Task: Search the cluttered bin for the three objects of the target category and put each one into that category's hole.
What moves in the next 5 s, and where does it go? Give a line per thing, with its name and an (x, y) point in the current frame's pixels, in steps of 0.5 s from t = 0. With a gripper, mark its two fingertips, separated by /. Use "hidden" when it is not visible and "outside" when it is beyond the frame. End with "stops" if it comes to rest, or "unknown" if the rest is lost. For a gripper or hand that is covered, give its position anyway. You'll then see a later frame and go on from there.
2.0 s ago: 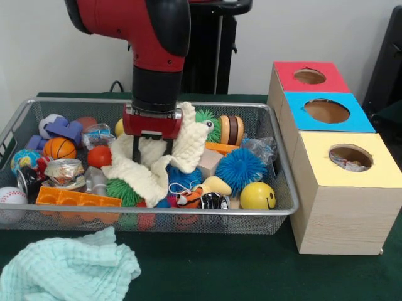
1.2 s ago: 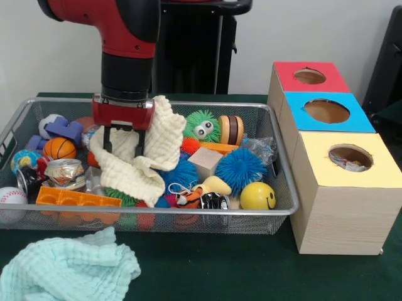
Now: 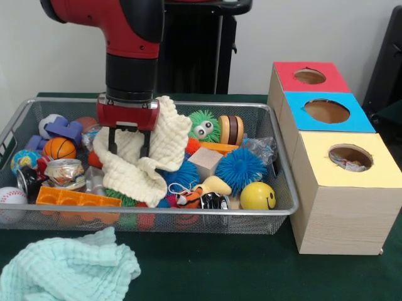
cream cloth: (142, 151) (145, 147) (145, 146) (145, 146) (145, 146) (145, 146) (145, 148) (145, 155) (141, 162) (137, 164) (133, 165)
gripper: (136, 164)/(113, 162) (132, 141)/(108, 139) (108, 120)/(107, 120) (109, 125)/(109, 125) (118, 120)/(111, 120) (139, 116)/(112, 114) (147, 125)/(122, 124) (162, 156)/(139, 156) (157, 176)/(135, 177) (136, 186)/(135, 186) (133, 181)/(133, 181)

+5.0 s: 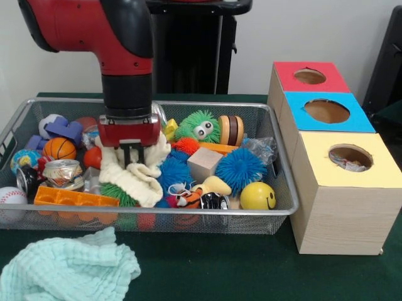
cream cloth: (133, 165) (114, 145) (69, 120) (39, 111) (54, 151) (85, 155) (92, 156) stops
gripper: (132, 180)/(132, 180) (101, 140)/(101, 140) (49, 103)/(49, 103) (23, 91)/(23, 91) (47, 92)/(15, 92) (47, 84)/(14, 83) (114, 54)/(84, 58) (166, 40)/(140, 47) (179, 67)/(155, 73) (213, 132)/(191, 137) (206, 153)/(186, 158)

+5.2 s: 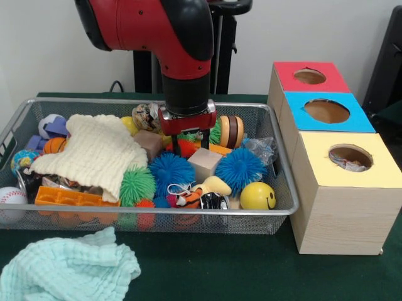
cream cloth: (92, 156) (92, 156) (91, 155) (87, 156) (70, 156) (43, 152) (43, 150) (65, 141) stops
multicolored spiky ball: (182, 147) (173, 149) (161, 149) (138, 144) (128, 145) (139, 145) stops
wooden cube: (146, 147) (141, 147) (132, 147) hidden hidden (114, 149) stops
gripper: (197, 157)/(177, 161) (184, 163)/(164, 167) (164, 163)/(145, 165) (135, 155)/(115, 156) (102, 147)/(80, 146) (71, 131)/(48, 129) (71, 112)/(46, 109) (112, 82)/(89, 81) (167, 65)/(144, 67) (211, 62)/(189, 66) (205, 109)/(184, 111)

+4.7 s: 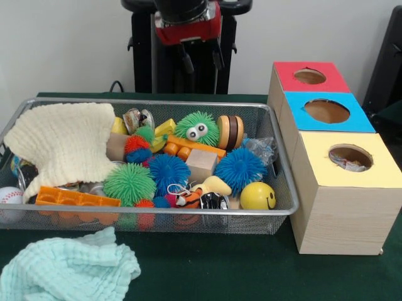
gripper: (212, 68)/(190, 72) (204, 120)/(183, 121) (207, 130)/(188, 132) (214, 133)/(196, 136) (212, 131)/(193, 132) (186, 118)/(168, 118) (127, 106)/(106, 103) (100, 102)/(78, 97) (62, 97)/(36, 90) (24, 106)/outside (22, 133)/outside

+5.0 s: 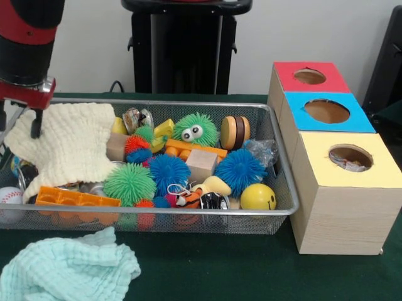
cream cloth: (64, 144) (72, 146) (77, 146) (83, 145) (105, 142) (133, 141) (184, 137) (215, 146) (221, 150) stops
purple spiky toy: hidden hidden hidden hidden hidden hidden (205, 156) (214, 139) (218, 132) stops
multicolored spiky ball: (139, 145) (139, 145) (139, 145) (140, 144) (148, 143) (163, 142) hidden (173, 135) stops
wooden cube: (114, 149) (114, 149) hidden hidden hidden hidden (132, 147) stops
gripper: (24, 135)/outside (43, 148)/(19, 145) (50, 156)/(28, 155) (66, 173)/(45, 174) (99, 181)/(82, 186) (129, 168)/(115, 175) (188, 145)/(174, 155) (256, 122)/(239, 135) (285, 102)/(267, 116) (269, 105)/(249, 116) (224, 96)/(204, 103)

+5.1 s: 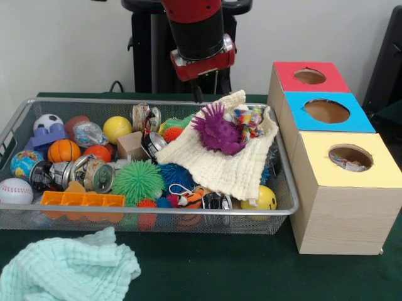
purple spiky toy: (218, 131) (218, 132) (218, 132) (218, 132) (218, 132) (220, 132) (230, 130) (222, 131) stops
gripper: (221, 95)/(201, 102) (193, 102)/(171, 107) (184, 105)/(163, 110) (203, 89)/(183, 95) (216, 93)/(197, 98) (233, 118)/(214, 123) (259, 112)/(239, 119) (266, 108)/(245, 115) (269, 106)/(248, 113) (278, 107)/(257, 113) (269, 113)/(249, 118)

